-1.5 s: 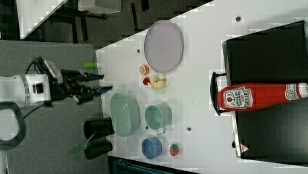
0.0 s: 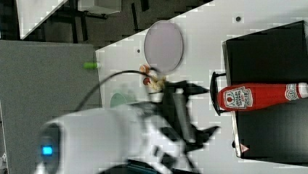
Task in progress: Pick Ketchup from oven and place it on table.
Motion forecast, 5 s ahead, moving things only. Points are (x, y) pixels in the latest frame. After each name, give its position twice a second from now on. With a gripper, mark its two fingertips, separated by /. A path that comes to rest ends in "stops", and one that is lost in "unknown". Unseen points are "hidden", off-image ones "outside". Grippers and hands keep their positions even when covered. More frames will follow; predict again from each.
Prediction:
red ketchup bottle: (261, 96) (261, 96) (260, 100) (261, 102) (223, 90) (162, 70) (129, 76) (131, 81) (157, 85) (183, 89) (191, 92)
black robot gripper: (210, 90)/(220, 127) (242, 83)/(249, 118) (237, 84)/(242, 113) (237, 85)/(240, 111) (202, 74)/(208, 102) (146, 58)/(157, 87) (117, 75)/(130, 92) (120, 83)/(134, 96) (146, 86)/(158, 99) (171, 89)/(181, 103) (154, 86)/(165, 101)

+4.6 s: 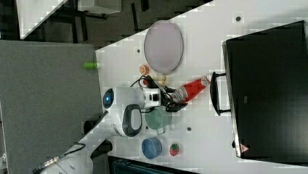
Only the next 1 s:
black robot gripper: (178, 90)/(188, 104) (144, 84)/(156, 99) (111, 78)/(124, 95)

